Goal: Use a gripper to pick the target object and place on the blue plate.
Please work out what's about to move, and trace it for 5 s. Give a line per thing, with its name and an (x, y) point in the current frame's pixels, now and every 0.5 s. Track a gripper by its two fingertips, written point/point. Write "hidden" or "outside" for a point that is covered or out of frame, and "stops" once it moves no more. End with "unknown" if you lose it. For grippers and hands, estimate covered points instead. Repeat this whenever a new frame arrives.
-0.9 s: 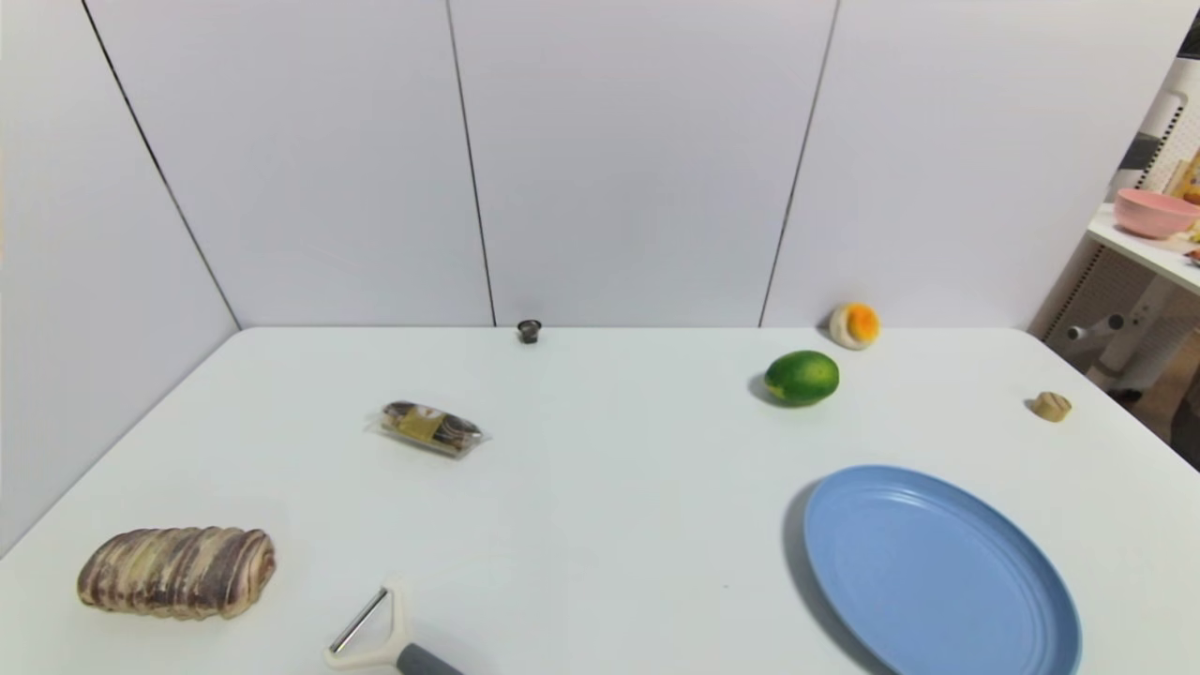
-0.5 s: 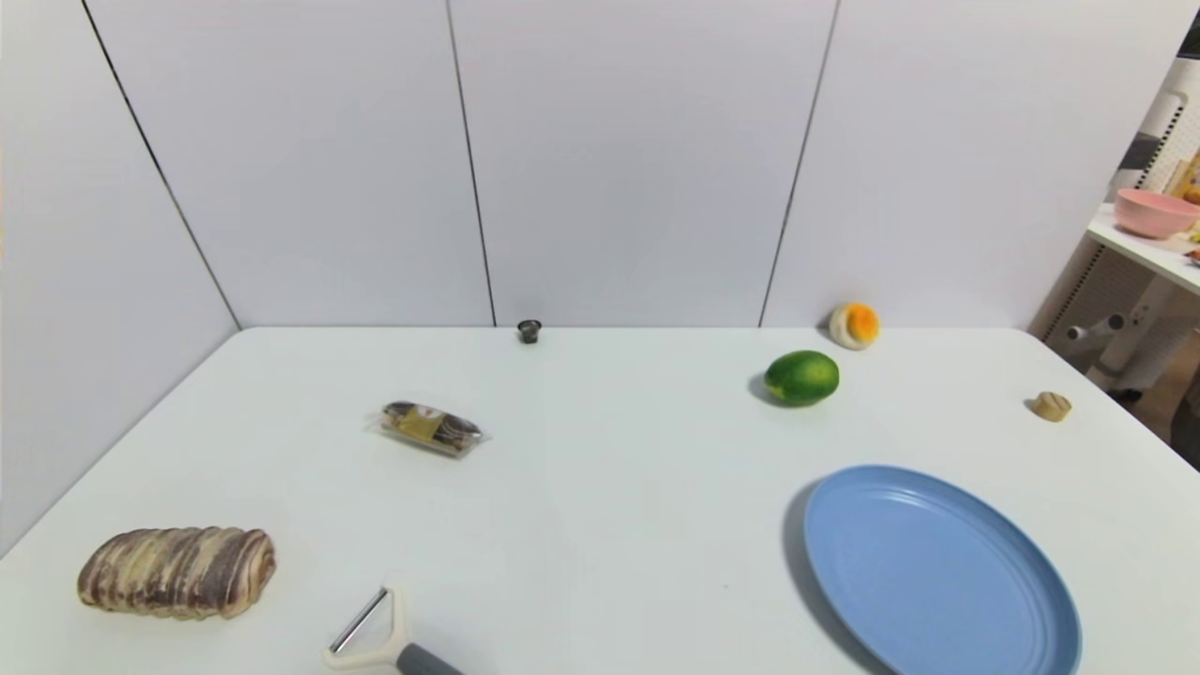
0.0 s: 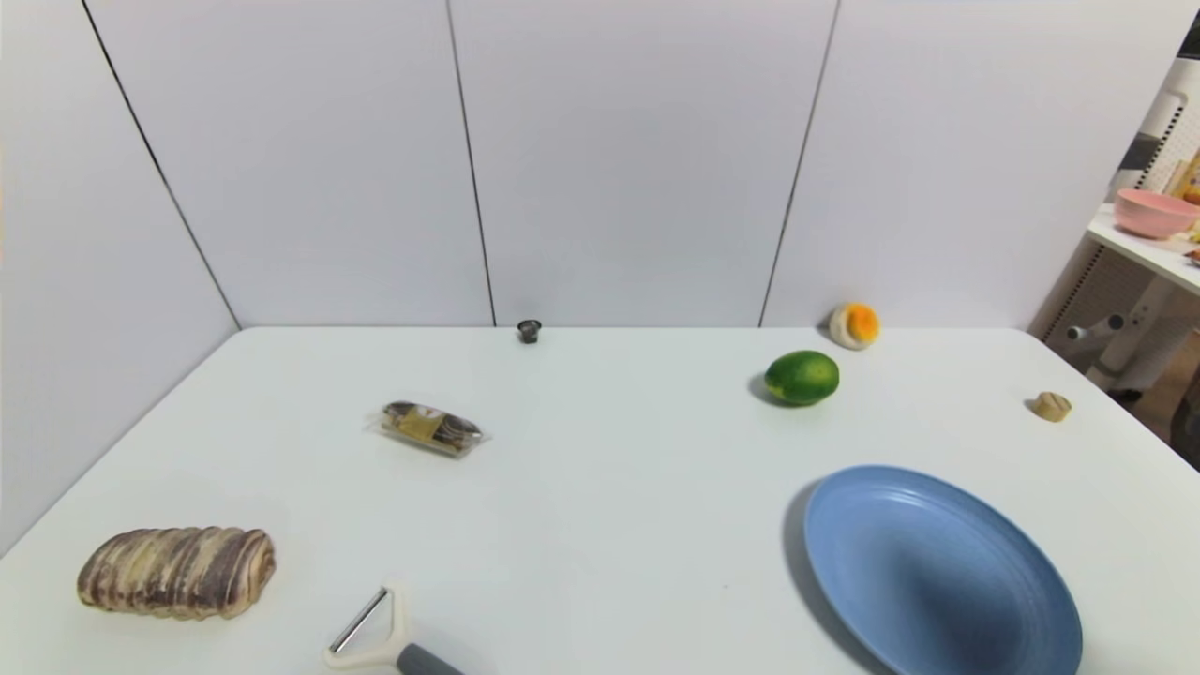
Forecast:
small wooden block: (1052, 405) (1052, 405) (1052, 405) (1052, 405) (1052, 405) (1054, 405) (1059, 402) (1063, 392) (1062, 392) (1022, 467) (990, 518)
black robot gripper: outside outside outside (1023, 378)/(1120, 399) (1014, 389)/(1112, 411) (1023, 392)/(1096, 411) (1041, 394)/(1074, 403) (1043, 382)/(1078, 390) (1039, 380)/(1076, 389) (997, 448)/(1035, 467) (966, 501)/(1002, 519)

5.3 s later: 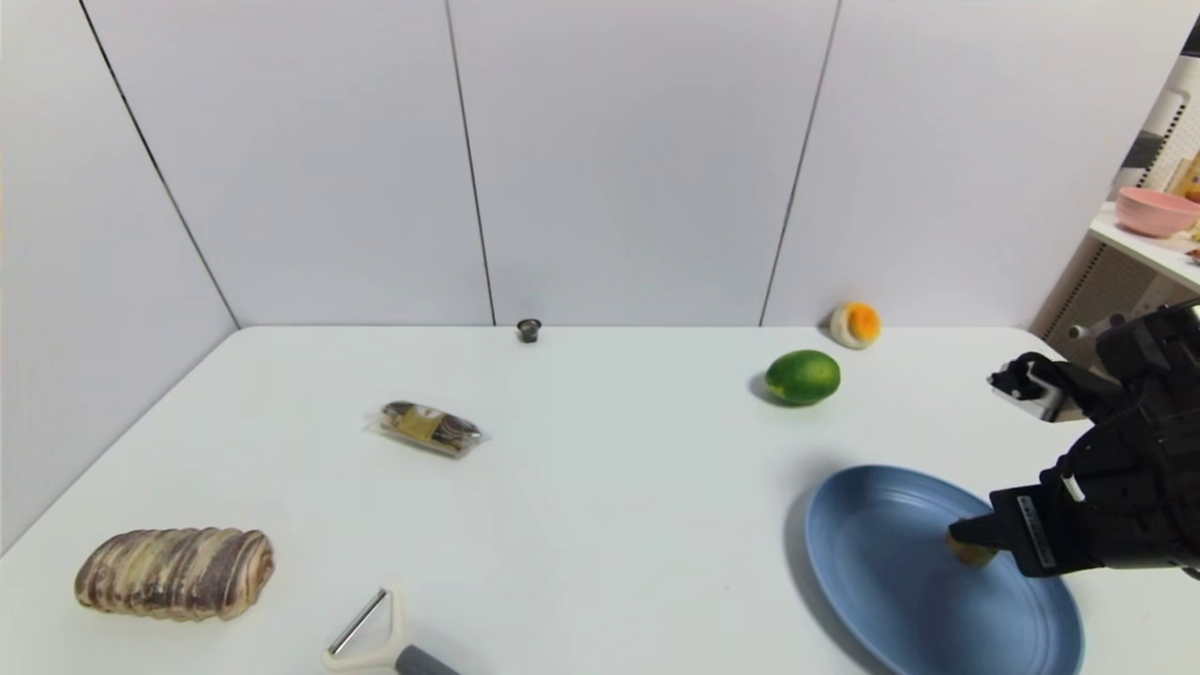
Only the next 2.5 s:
small wooden block: (973, 546) (939, 545) stops
black robot gripper: (949, 529)/(984, 547) (949, 536)/(1035, 560) (1052, 595)/(1138, 632) outside outside outside

